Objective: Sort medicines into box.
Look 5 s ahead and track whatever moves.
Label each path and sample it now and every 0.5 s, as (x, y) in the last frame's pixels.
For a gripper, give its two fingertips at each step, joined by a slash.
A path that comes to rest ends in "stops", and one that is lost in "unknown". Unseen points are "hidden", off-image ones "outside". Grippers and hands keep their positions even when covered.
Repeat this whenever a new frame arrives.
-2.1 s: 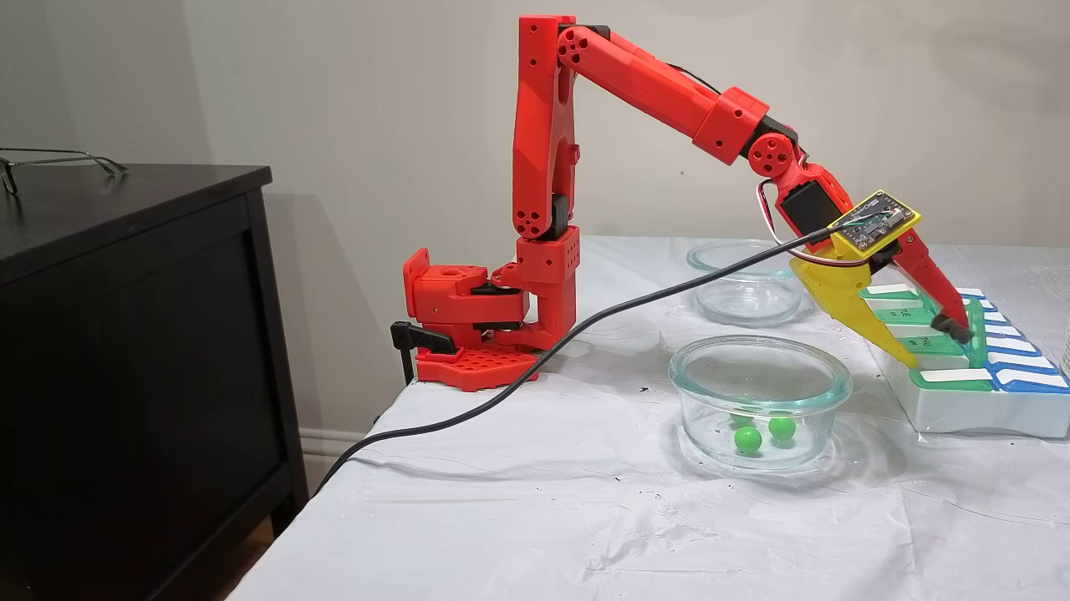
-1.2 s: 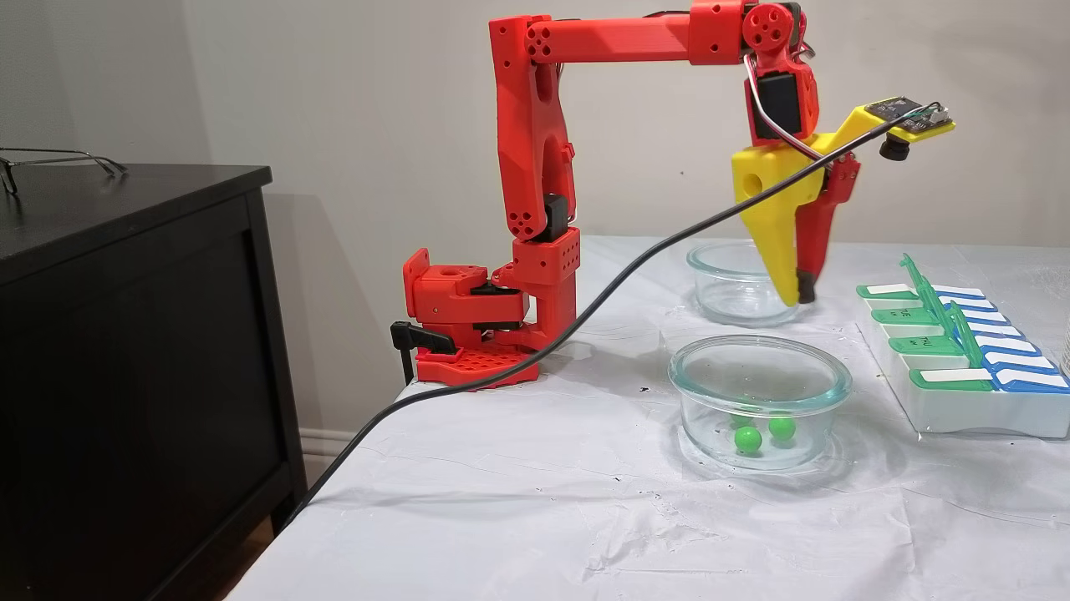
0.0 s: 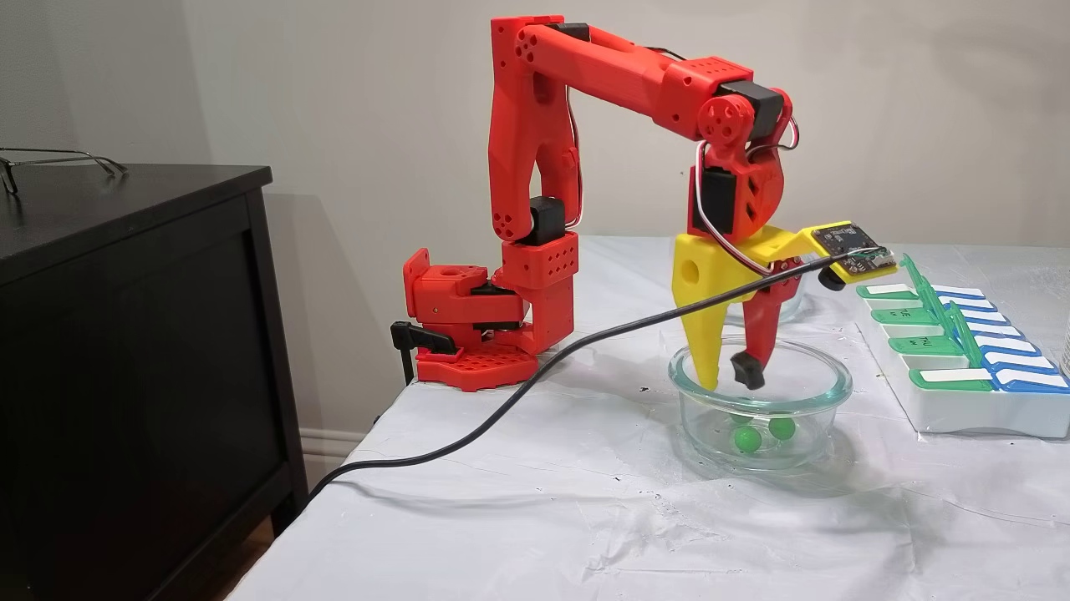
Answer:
yellow and red gripper: (712, 391)/(754, 387) (718, 401)/(760, 396) (724, 412)/(766, 406) (727, 412)/(767, 406) (716, 421)/(755, 407) (714, 422)/(752, 407) stops

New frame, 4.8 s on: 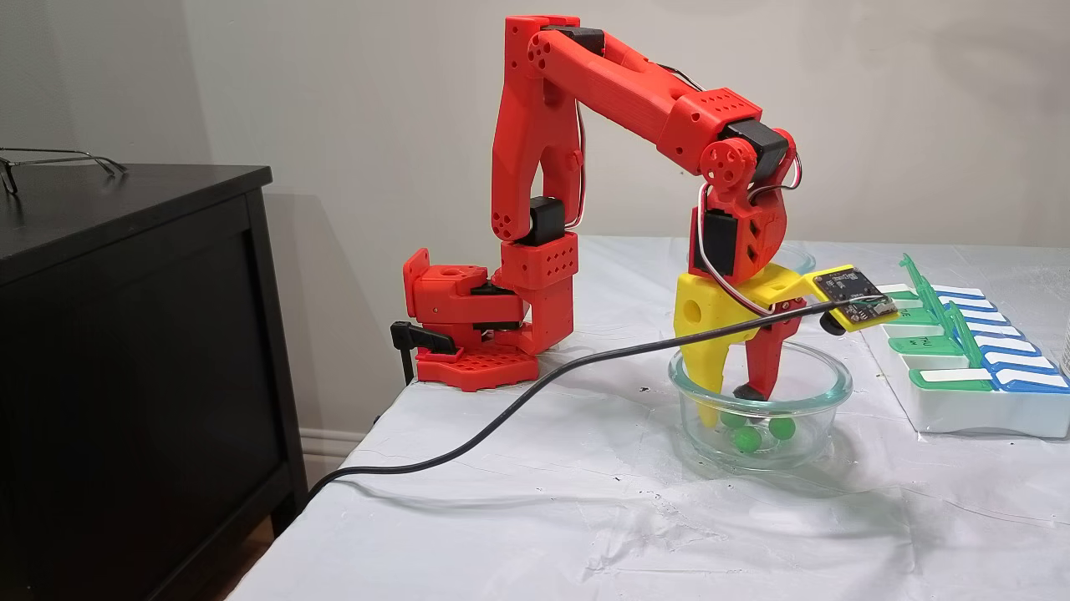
green ball: (732, 417) (730, 420) (730, 389) (801, 276) (858, 232) (874, 259) (891, 286) hidden hidden hidden hidden
yellow and red gripper: (711, 427)/(749, 411) (713, 429)/(745, 419) (716, 398)/(746, 392) (788, 288)/(818, 276) (846, 245)/(874, 229) (864, 271)/(889, 257) (881, 298)/(905, 284) (882, 296)/(902, 284) (871, 275)/(887, 266) (809, 306)/(824, 299) (753, 347)/(774, 341)

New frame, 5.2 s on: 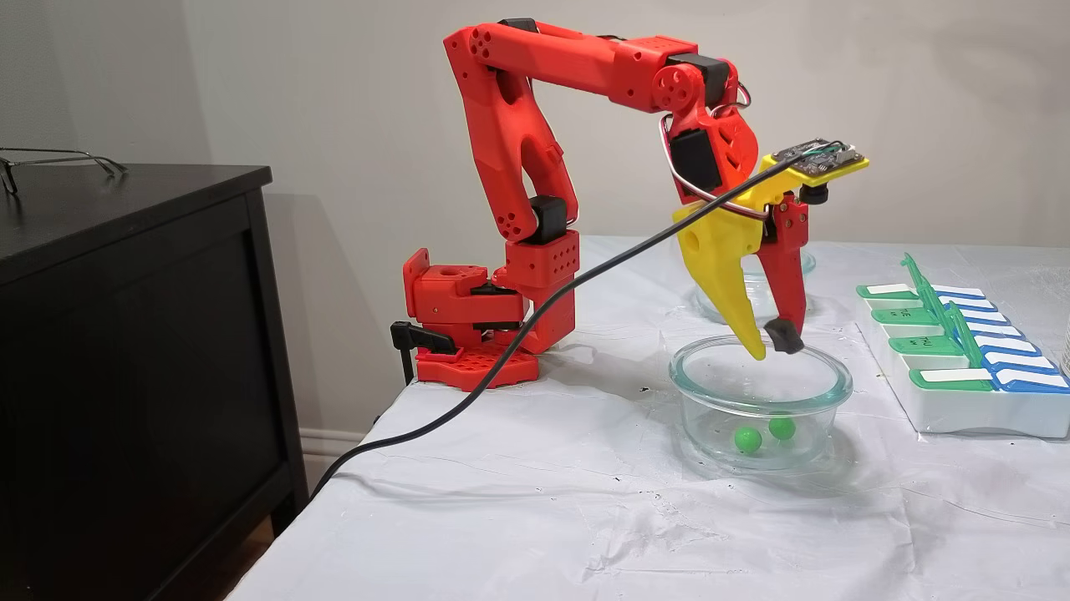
green ball: (782, 427) (782, 427) (782, 427) (782, 427) (777, 435) (770, 446) (768, 447) (771, 447) (783, 444) (793, 442) (796, 441)
green ball: (747, 439) (747, 439) (747, 439) (747, 439) (747, 439) (745, 439) (742, 440) (742, 444) (756, 446) (768, 447) (770, 444)
yellow and red gripper: (761, 359)/(792, 351) (749, 387)/(782, 379) (742, 407)/(774, 399) (751, 410)/(785, 401) (750, 419)/(786, 412) (746, 431)/(782, 426) (744, 432)/(782, 424) (734, 431)/(763, 413) (744, 439)/(775, 422) (754, 447)/(786, 430) (760, 456)/(798, 433)

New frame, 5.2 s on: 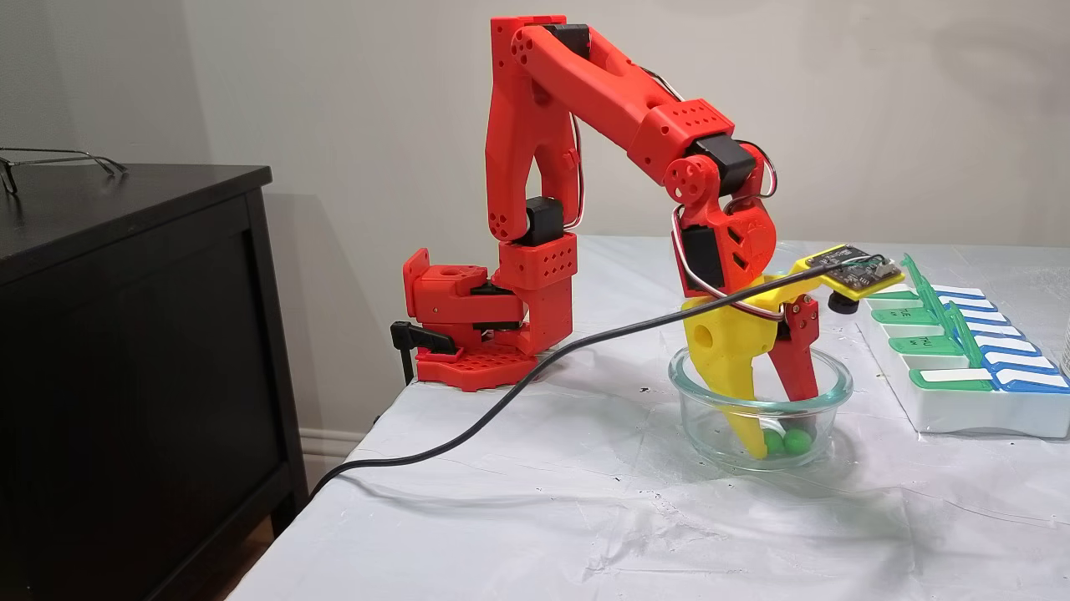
green ball: (797, 441) (797, 442) (792, 444) (786, 444) (787, 364) (848, 253) (891, 274) (906, 317) hidden hidden hidden
green ball: (771, 442) (769, 439) (766, 436) (749, 437) (769, 424) (778, 420) (790, 422) stops
yellow and red gripper: (762, 459)/(802, 434) (767, 459)/(808, 434) (771, 457)/(808, 434) (774, 456)/(801, 442) (773, 375)/(802, 361) (835, 267)/(862, 249) (879, 288)/(904, 270) (896, 332)/(929, 312) (888, 328)/(922, 306) (844, 314)/(859, 310) (781, 353)/(806, 350)

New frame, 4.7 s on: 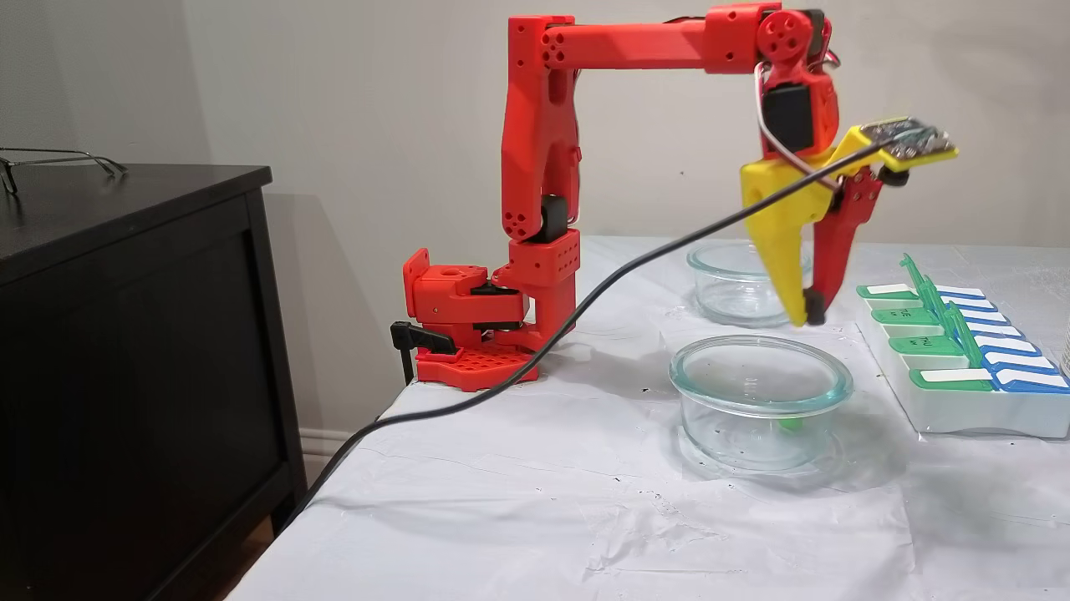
green ball: (791, 421) (791, 421) (791, 421) (791, 421) (789, 419) (781, 414) (753, 402) (738, 401) stops
yellow and red gripper: (799, 326)/(816, 322) (769, 371)/(799, 369) (740, 397)/(780, 394) (747, 401)/(794, 398) (756, 407)/(803, 401) (755, 411)/(802, 404) (743, 414)/(787, 405) (721, 412)/(761, 402) (707, 411)/(748, 398) (712, 412)/(747, 398) (717, 414)/(747, 399)

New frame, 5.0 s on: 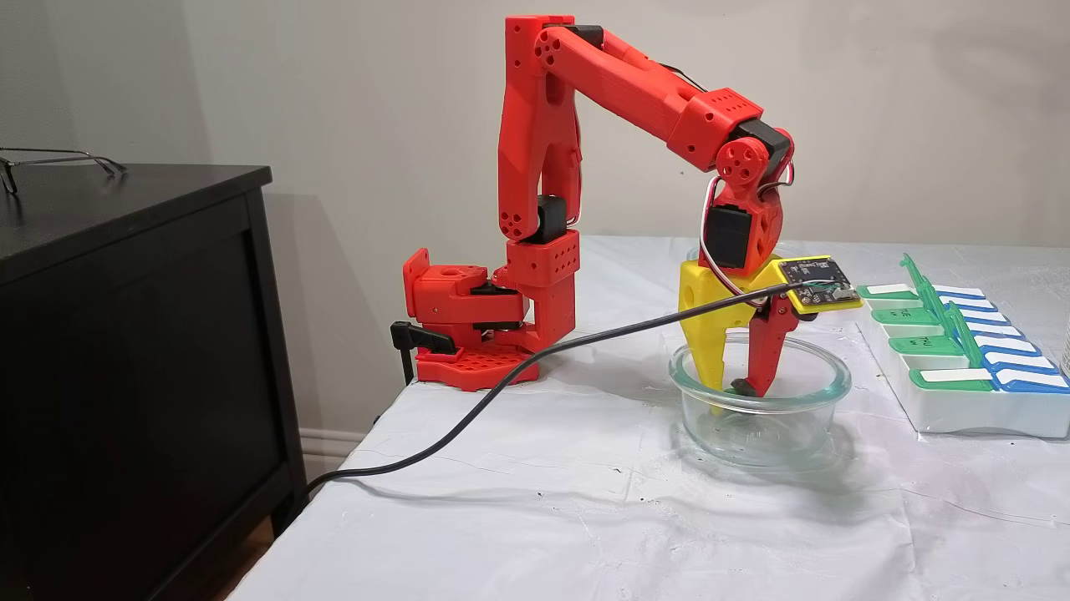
green ball: (732, 401) (803, 309) (893, 319) (924, 331) (943, 332) (938, 337) (935, 339) (949, 360) (966, 352) (972, 348) (974, 344)
green pill box lid: (966, 336) (966, 336) (966, 336) (971, 334) (976, 334) (975, 334) (973, 334) (981, 334) (992, 334) stops
yellow and red gripper: (717, 414)/(747, 399) (791, 326)/(821, 311) (884, 336)/(913, 319) (918, 347)/(946, 332) (938, 349)/(966, 332) (933, 354)/(961, 339) (930, 354)/(960, 341) (932, 372)/(971, 360) (930, 371)/(983, 351) (929, 371)/(989, 346) (928, 371)/(992, 339)

